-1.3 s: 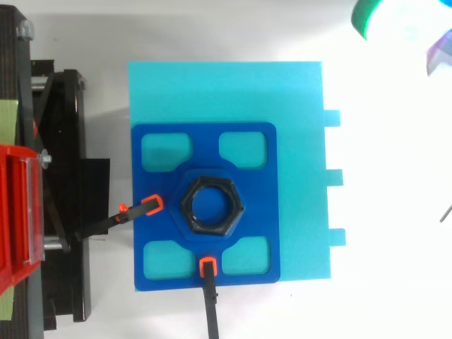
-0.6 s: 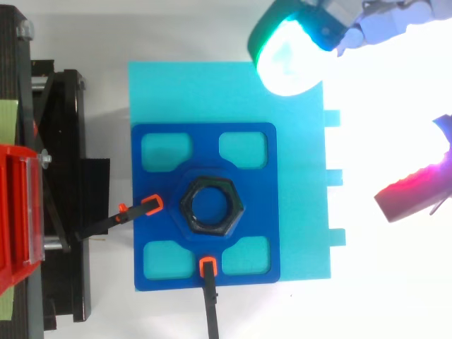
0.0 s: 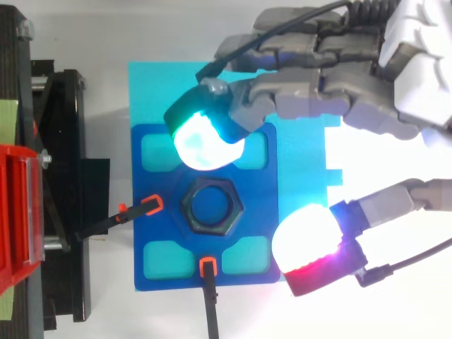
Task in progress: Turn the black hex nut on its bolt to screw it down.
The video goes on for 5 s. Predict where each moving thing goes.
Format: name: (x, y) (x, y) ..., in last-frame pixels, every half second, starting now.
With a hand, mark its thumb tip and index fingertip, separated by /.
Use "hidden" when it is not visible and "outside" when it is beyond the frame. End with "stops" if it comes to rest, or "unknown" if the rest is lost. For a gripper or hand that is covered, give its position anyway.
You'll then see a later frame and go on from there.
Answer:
five-fingered robot hand: (291, 251)/(196, 145) (262, 281)/(175, 190) (233, 310)/(155, 235) (203, 338)/(134, 280) (177, 338)/(117, 288) (184, 338)/(130, 292) (189, 315)/(138, 264) (192, 301)/(143, 247) (192, 300)/(143, 246) (199, 294)/(154, 242) (205, 288)/(162, 234)

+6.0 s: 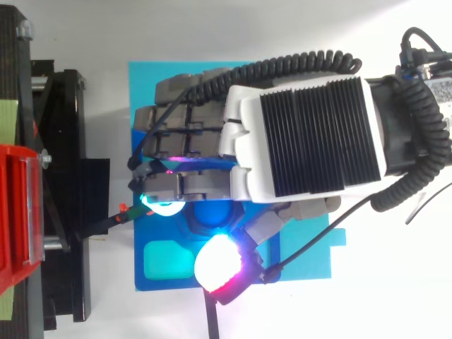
five-fingered robot hand: (210, 270)/(158, 198) (205, 292)/(153, 216) (200, 313)/(149, 235) (192, 318)/(142, 238) (189, 308)/(141, 230) (192, 297)/(145, 220) (194, 290)/(149, 214) (195, 299)/(150, 223) (196, 305)/(150, 230) (196, 308)/(150, 235) (198, 308)/(153, 236)

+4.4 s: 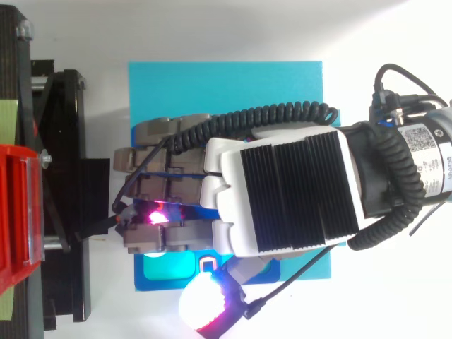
five-fingered robot hand: (196, 308)/(149, 234) (198, 308)/(153, 236) (201, 306)/(156, 234) (204, 290)/(159, 220) (207, 253)/(161, 184) (210, 197)/(167, 129) (212, 191)/(167, 120) (203, 222)/(155, 145) (198, 257)/(151, 178) (201, 274)/(156, 197) (202, 274)/(155, 195)

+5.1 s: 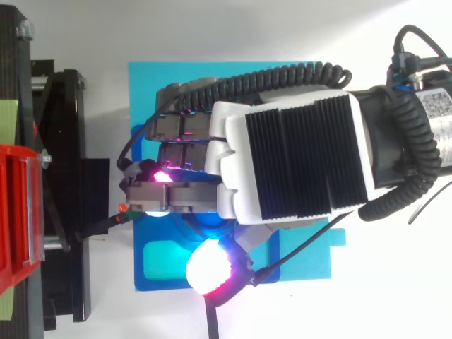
five-fingered robot hand: (203, 273)/(155, 194) (198, 277)/(151, 198) (197, 294)/(150, 214) (195, 313)/(147, 231) (193, 329)/(144, 245) (196, 316)/(152, 235) (199, 307)/(157, 227) (205, 286)/(160, 208) (201, 280)/(152, 201) (188, 289)/(139, 204) (175, 338)/(131, 247)

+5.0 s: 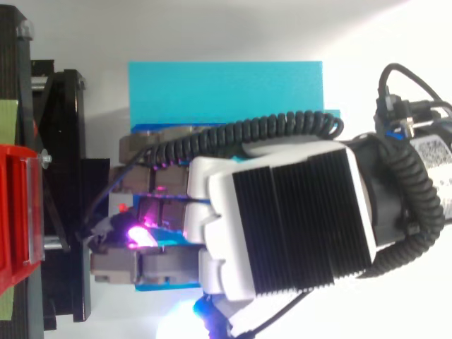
five-fingered robot hand: (175, 338)/(131, 247) (187, 331)/(144, 245) (191, 300)/(152, 217) (195, 298)/(156, 217) (200, 296)/(160, 216) (203, 304)/(159, 222) (205, 318)/(156, 233) (207, 332)/(152, 244) (206, 320)/(155, 240) (211, 310)/(159, 238) (216, 294)/(163, 230)

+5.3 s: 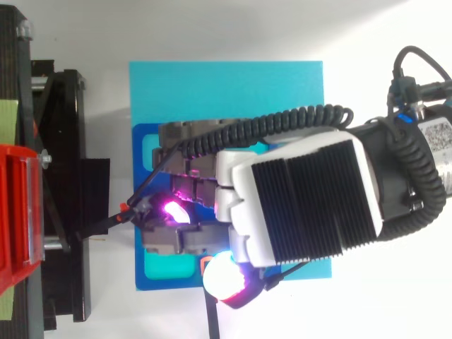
five-fingered robot hand: (219, 280)/(166, 219) (230, 243)/(176, 175) (228, 240)/(176, 157) (201, 297)/(145, 201) (189, 332)/(135, 244) (189, 338)/(131, 250) (196, 325)/(141, 240) (204, 317)/(156, 239) (208, 304)/(161, 228) (211, 288)/(164, 215) (215, 273)/(167, 201)

